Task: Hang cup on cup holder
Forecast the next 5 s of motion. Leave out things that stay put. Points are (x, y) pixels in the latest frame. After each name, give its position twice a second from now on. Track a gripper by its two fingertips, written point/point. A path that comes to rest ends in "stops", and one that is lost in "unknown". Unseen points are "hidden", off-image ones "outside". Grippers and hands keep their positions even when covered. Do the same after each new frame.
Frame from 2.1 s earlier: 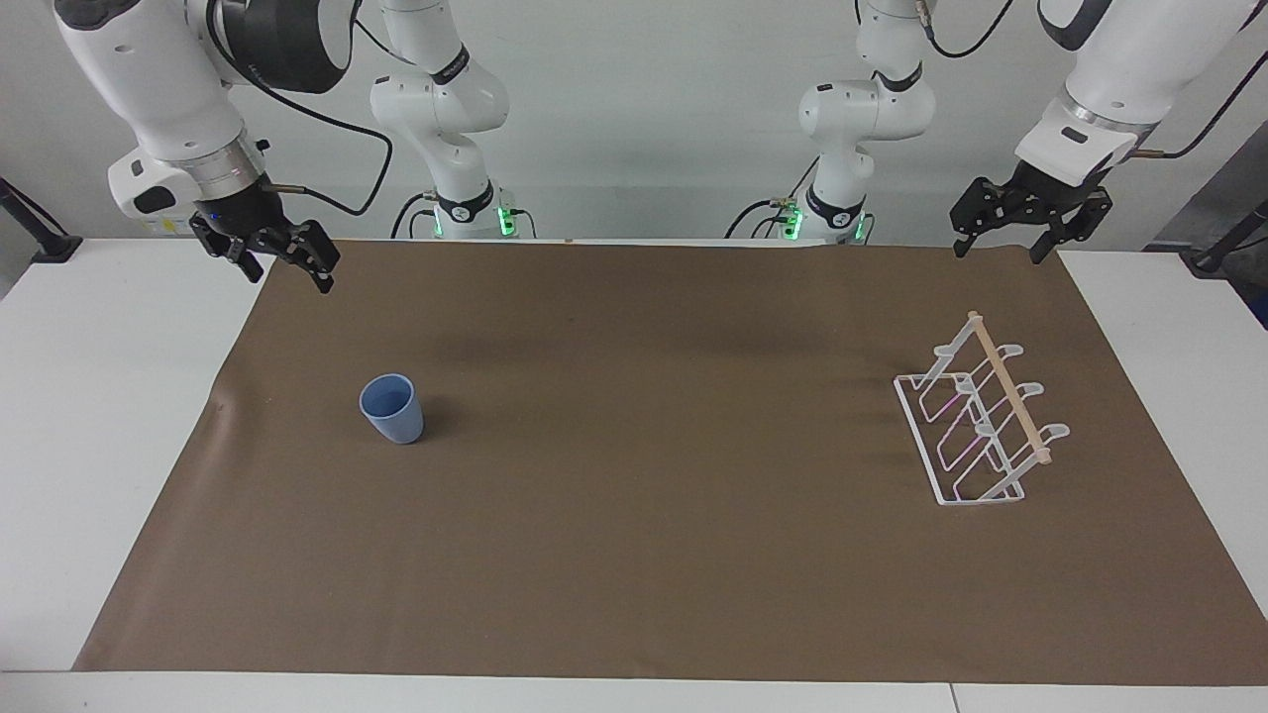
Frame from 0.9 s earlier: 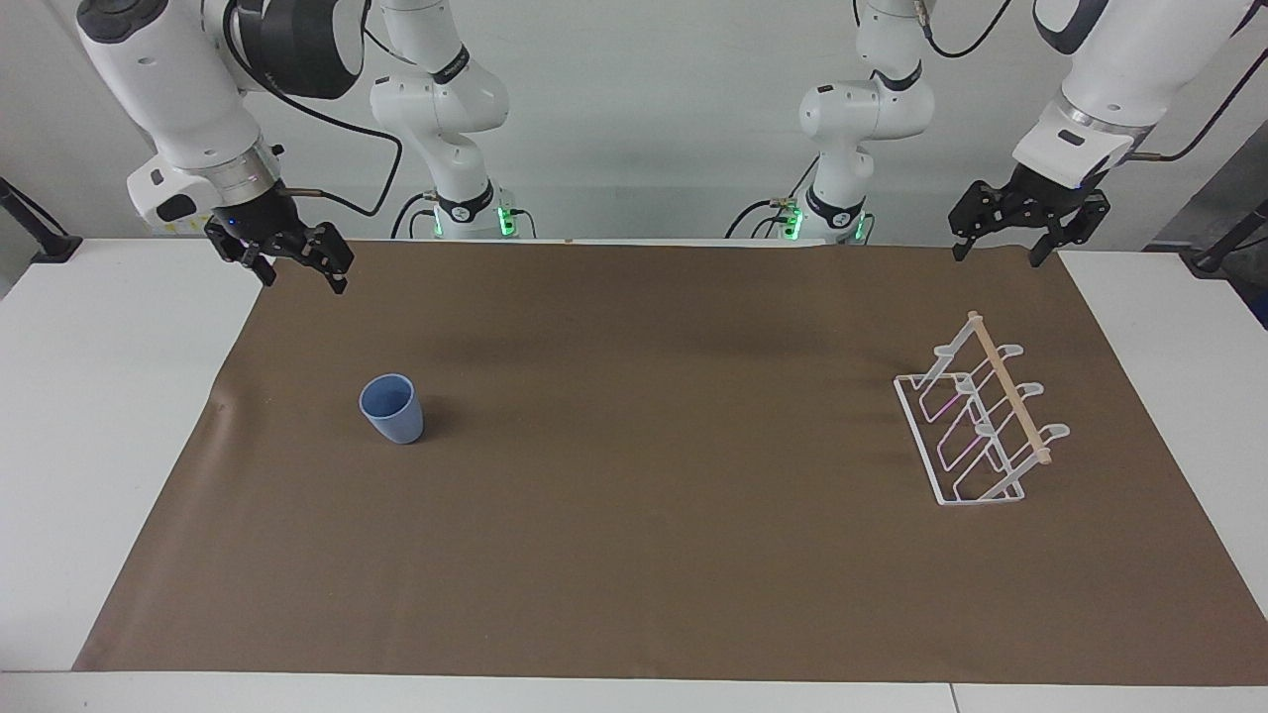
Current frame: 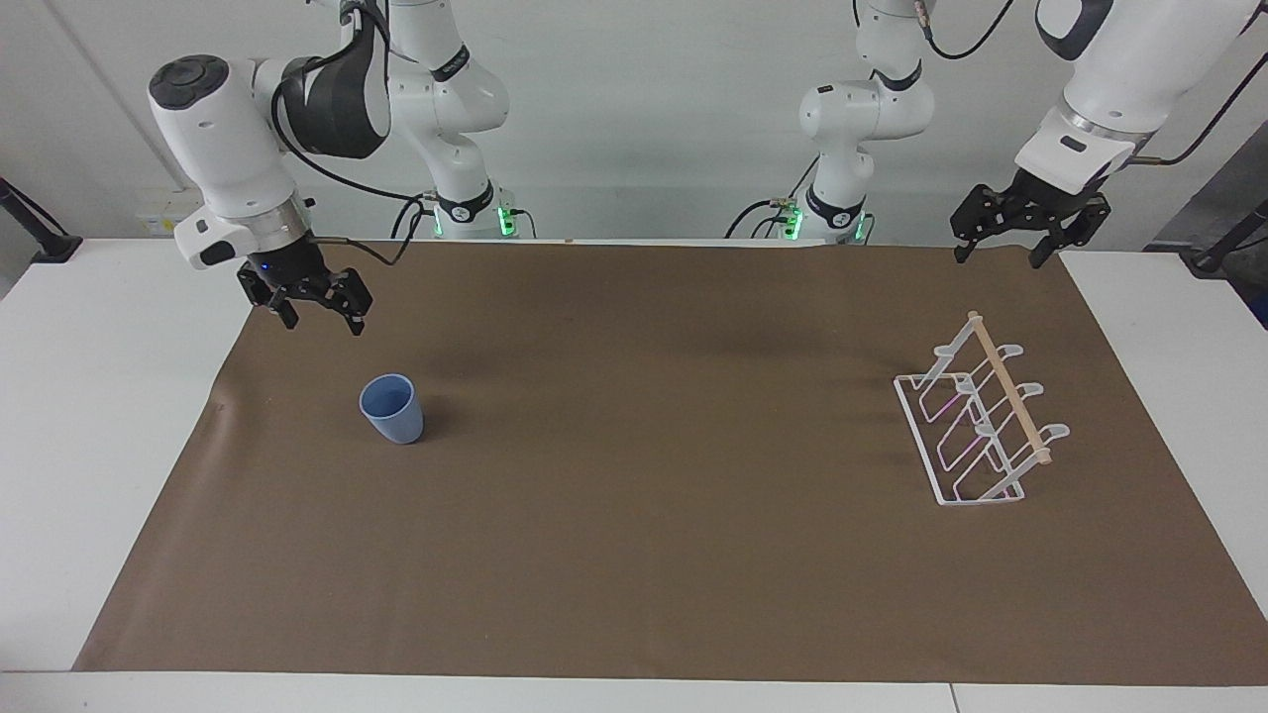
blue plastic cup: (392, 408) (392, 408) (392, 408) (392, 408) (391, 408) (386, 406) (386, 406) (405, 407) (448, 400) (500, 382) (569, 341)
robot's left gripper: (964, 257)/(1035, 260) (965, 257)/(1036, 260) (965, 257)/(1036, 260) (965, 257)/(1036, 260) (965, 257)/(1036, 260) (965, 257)/(1036, 260) (965, 257)/(1036, 260) (965, 257)/(1036, 260) (965, 257)/(1036, 260) (949, 257)/(1015, 255) (900, 264)/(939, 253)
robot's right gripper: (296, 325)/(357, 332) (324, 371)/(381, 374) (330, 384)/(387, 384) (331, 397)/(388, 397) (334, 401)/(387, 403) (358, 407)/(368, 407) (361, 407)/(366, 407) (382, 411)/(386, 410) (426, 407)/(430, 406) (488, 395)/(491, 393) (554, 356)/(556, 353)

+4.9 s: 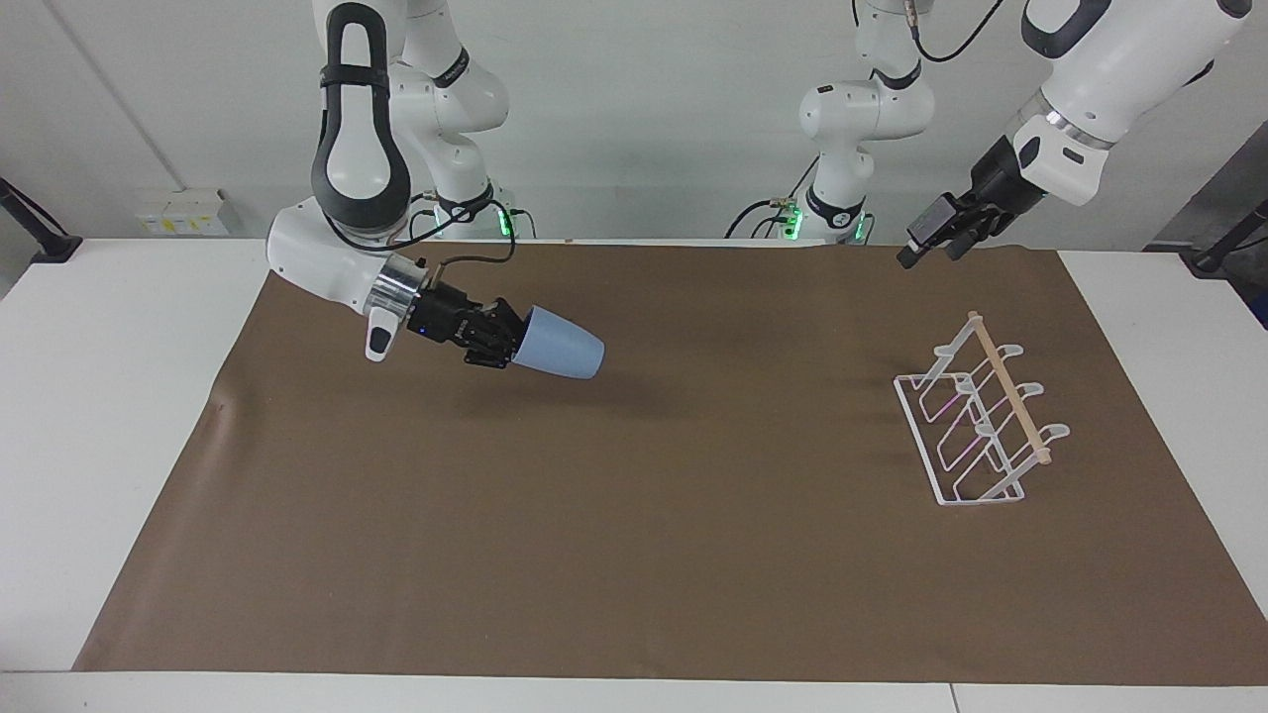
blue plastic cup: (557, 345) (622, 323) (706, 293) (733, 272) (745, 263) (745, 261) (745, 262) (750, 265) (776, 279) (828, 305) (897, 337)
robot's left gripper: (909, 262)/(954, 254) (871, 268)/(880, 246) (806, 281)/(798, 258) (788, 289)/(786, 269) (768, 282)/(770, 266) (762, 285)/(765, 273) (761, 285)/(765, 274) (766, 288)/(769, 276) (794, 300)/(795, 287) (838, 324)/(849, 310) (904, 343)/(929, 326)
robot's right gripper: (542, 362)/(545, 359) (611, 342)/(613, 339) (696, 313)/(698, 310) (718, 291)/(720, 287) (731, 283)/(732, 279) (732, 283)/(734, 279) (731, 284)/(734, 280) (710, 302)/(732, 272) (691, 311)/(722, 272) (615, 355)/(662, 313) (508, 378)/(563, 335)

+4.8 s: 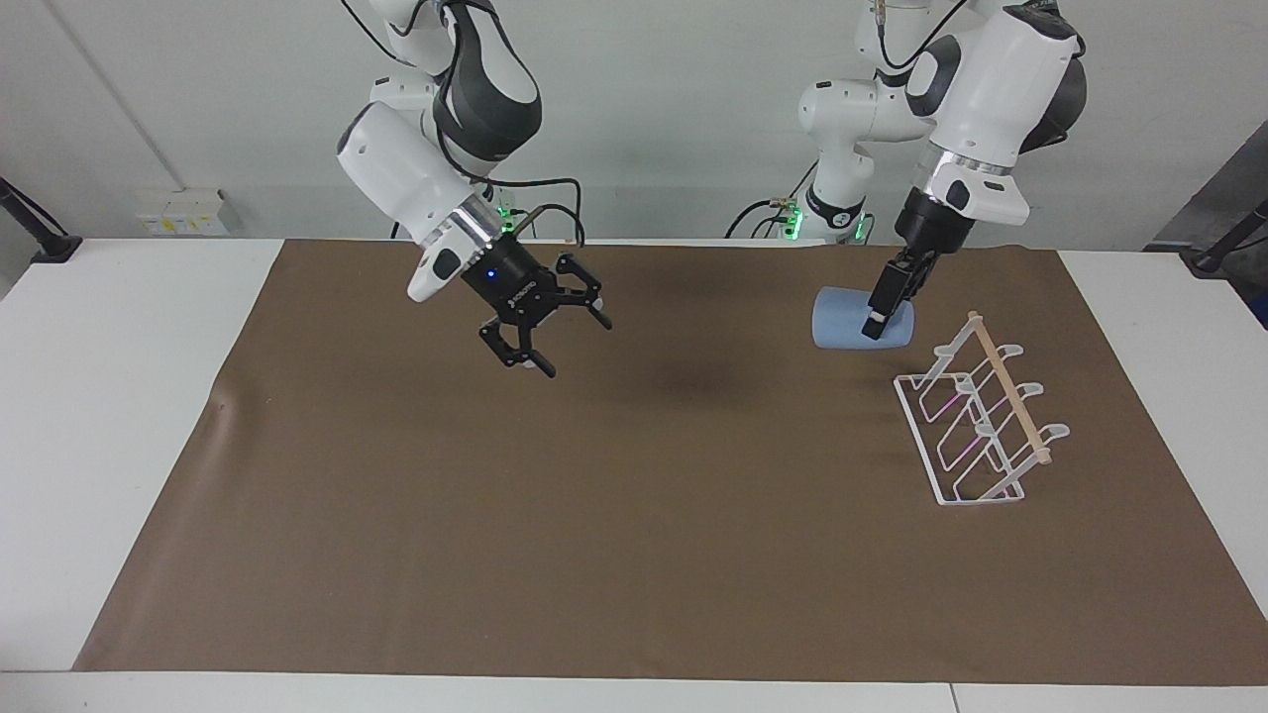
blue plastic cup: (862, 319) (937, 358) (1004, 396) (1020, 420) (1006, 424) (999, 425) (995, 427) (971, 450) stops
robot's left gripper: (873, 336)/(891, 320) (946, 368)/(979, 348) (1005, 414)/(1050, 391) (1020, 435)/(1066, 411) (1003, 439)/(1047, 416) (996, 441)/(1039, 420) (983, 440)/(1039, 414) (981, 440)/(1038, 415) (935, 424)/(988, 396) (934, 366)/(992, 341) (944, 329)/(1010, 319)
robot's right gripper: (557, 372)/(609, 328) (461, 369)/(519, 332) (371, 352)/(438, 333) (323, 325)/(396, 326) (327, 317)/(394, 327) (334, 315)/(400, 324) stops

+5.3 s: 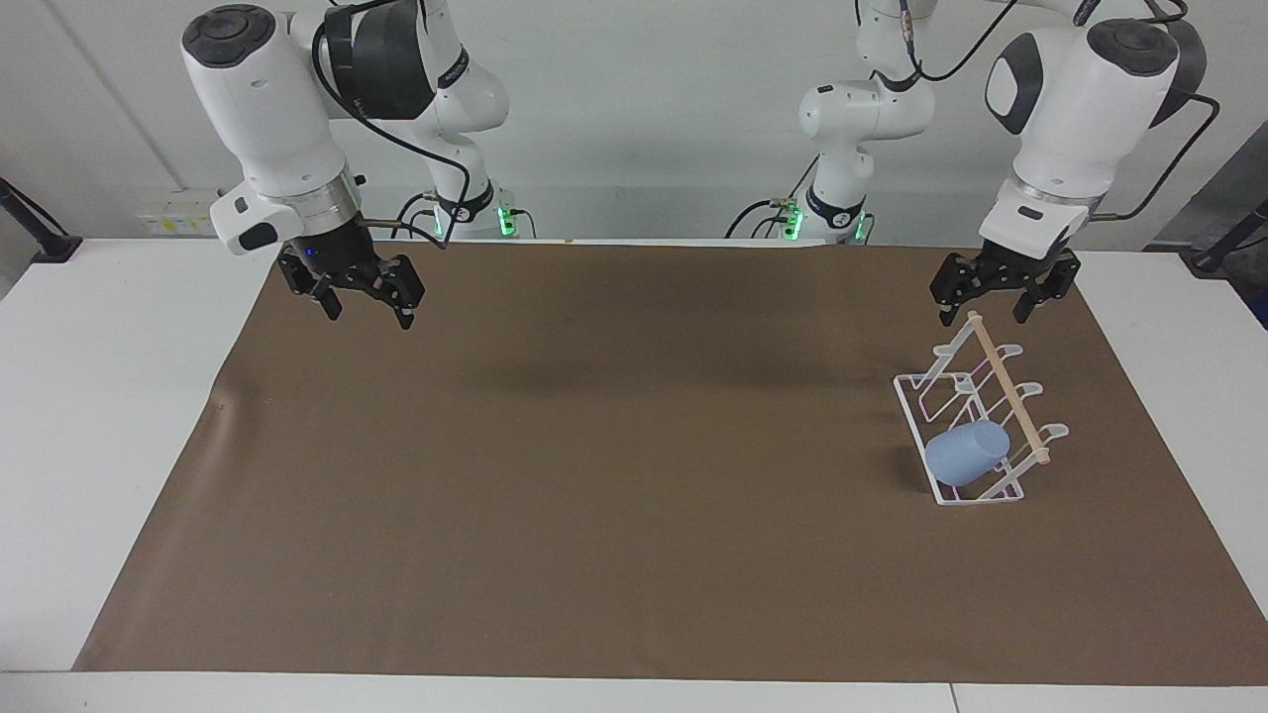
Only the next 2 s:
robot's left gripper: (957, 310)/(1028, 309) (954, 268)/(1025, 272) stops

